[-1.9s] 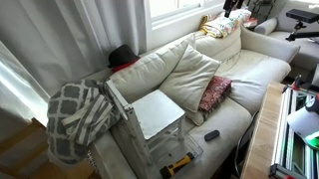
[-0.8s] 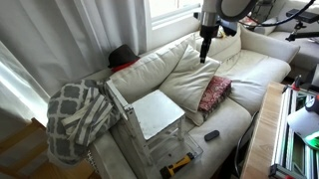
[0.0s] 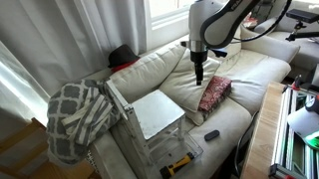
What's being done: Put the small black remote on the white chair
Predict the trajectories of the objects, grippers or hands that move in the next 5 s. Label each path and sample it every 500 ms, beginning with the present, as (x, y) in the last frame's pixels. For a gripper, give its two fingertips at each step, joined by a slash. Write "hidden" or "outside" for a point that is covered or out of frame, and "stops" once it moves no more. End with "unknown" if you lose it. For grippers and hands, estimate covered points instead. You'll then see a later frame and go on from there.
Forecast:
gripper: (197, 75)/(199, 85) (199, 83)/(202, 93) (205, 113)/(213, 123) (204, 117)/(213, 127) (206, 117)/(214, 126) (208, 122)/(216, 130) (207, 124)/(216, 132) (205, 125)/(215, 133) (207, 127)/(217, 134) (204, 128)/(213, 136) (204, 129)/(214, 137)

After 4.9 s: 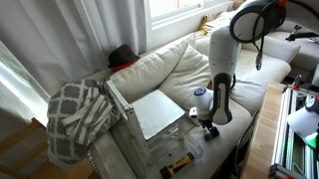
small black remote: (212, 135) (212, 135) (212, 135) (211, 135) (210, 134) (211, 129) (209, 122) (205, 117) (200, 112) (190, 106) (177, 104)
gripper: (204, 128)/(213, 137) (205, 131)/(213, 137) (204, 130)/(214, 138) (207, 133)/(214, 138) (208, 133)/(212, 137) (209, 129)/(213, 133) (207, 119)/(209, 124) (204, 113)/(205, 117) (201, 112)/(202, 116) (190, 104)/(189, 109) (176, 104)/(175, 109)

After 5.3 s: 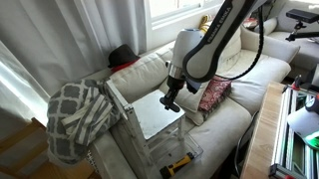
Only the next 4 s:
small black remote: (170, 104) (163, 106) (160, 109) (158, 111) stops
gripper: (170, 105)/(167, 109) (164, 107)/(159, 110) (161, 109)/(157, 112) (159, 110)/(154, 113) (159, 112)/(155, 114) (160, 108)/(151, 113) (161, 98)/(151, 104) (171, 86)/(162, 95) (173, 83)/(164, 92)

